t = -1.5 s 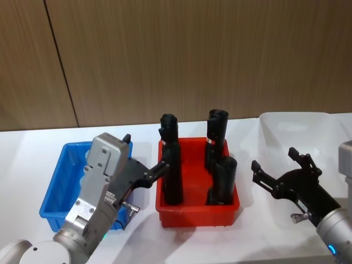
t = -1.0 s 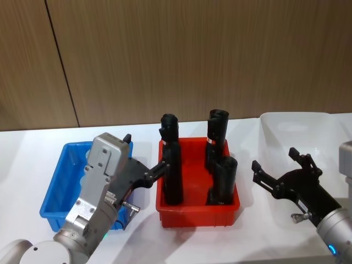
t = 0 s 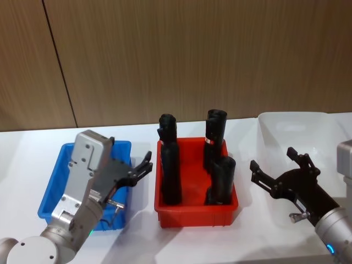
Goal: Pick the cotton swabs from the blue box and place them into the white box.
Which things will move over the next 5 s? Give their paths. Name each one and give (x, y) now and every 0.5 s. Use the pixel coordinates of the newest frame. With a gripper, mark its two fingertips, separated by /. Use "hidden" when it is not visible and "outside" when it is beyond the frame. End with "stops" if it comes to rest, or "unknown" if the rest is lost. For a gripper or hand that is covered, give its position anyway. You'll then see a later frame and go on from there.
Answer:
cotton swab jar with blue lid: hidden hidden (92, 190) (92, 190) (92, 190) (92, 190) (94, 190) (94, 186) (112, 175) (129, 164) (146, 157)
robot's left gripper: (113, 143)/(148, 157) (92, 157)/(128, 165) (77, 173)/(112, 178) (66, 178)/(101, 181) (67, 183)/(101, 184) (77, 183)/(108, 184) (84, 182)/(107, 184) (84, 177)/(105, 179) (93, 154)/(114, 159) (114, 141)/(135, 149) (139, 141)/(158, 151)

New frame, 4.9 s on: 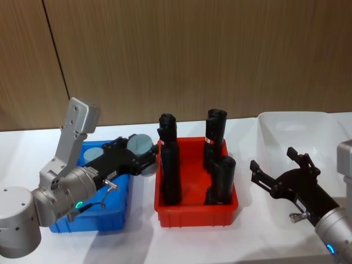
cotton swab jar with blue lid: (143, 155) (158, 163) (172, 171) (187, 179) stops
robot's left gripper: (134, 141)/(153, 150) (160, 145)/(176, 157) (181, 155)/(194, 171) (185, 161)/(197, 178) (186, 162)/(198, 181) stops
robot's right gripper: (253, 162)/(288, 150) (253, 162)/(288, 150) (253, 162)/(288, 150) (253, 162)/(288, 150) (250, 165)/(284, 150) (241, 172)/(271, 153) (226, 187)/(251, 162) (210, 197)/(233, 169) (198, 205)/(219, 175) (187, 206)/(208, 176) (178, 204)/(199, 173)

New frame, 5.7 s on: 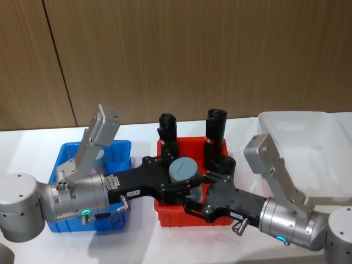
cotton swab jar with blue lid: (186, 180) (186, 178) (209, 171) (251, 156) (275, 149) (299, 142) (308, 193) (307, 198) stops
robot's left gripper: (186, 163)/(198, 181) (183, 159)/(201, 186) (183, 159)/(201, 186) (183, 159)/(201, 186) (183, 159)/(201, 186) (183, 159)/(201, 186) (183, 159)/(201, 186) (181, 159)/(200, 186) (174, 155)/(197, 181) (164, 151)/(191, 175) (153, 147)/(183, 168)
robot's right gripper: (177, 195)/(190, 176) (177, 193)/(191, 174) (198, 185)/(213, 167) (238, 167)/(255, 153) (276, 146)/(295, 135) (296, 142)/(315, 134) (294, 147)/(322, 135) (290, 149)/(319, 136) (271, 157)/(302, 143) (256, 162)/(290, 148) (253, 162)/(288, 150)

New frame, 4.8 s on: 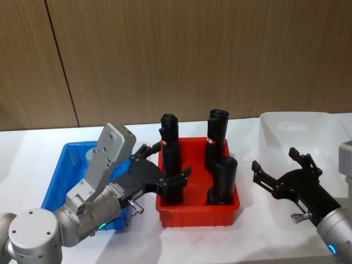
robot's left gripper: (157, 149)/(186, 171) (145, 145)/(177, 165) (131, 141)/(166, 158) (127, 140)/(163, 157) stops
robot's right gripper: (253, 162)/(288, 150) (253, 162)/(288, 150) (253, 162)/(288, 150) (253, 162)/(288, 150) (252, 163)/(288, 150) (245, 170)/(278, 156) (234, 177)/(264, 162) (222, 179)/(249, 164) (216, 176)/(242, 163) (213, 173)/(234, 162) (214, 170)/(226, 164)

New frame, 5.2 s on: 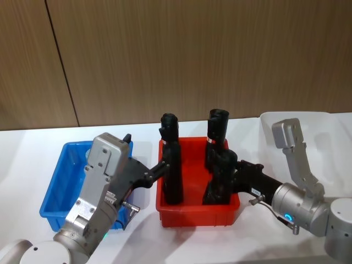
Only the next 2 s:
black garbage bag roll: (221, 178) (229, 153) (250, 142) (274, 134) (297, 127)
robot's right gripper: (214, 166)/(225, 160) (225, 139)/(235, 134) (253, 105)/(264, 101) (282, 92)/(294, 87) (296, 105)/(308, 100)

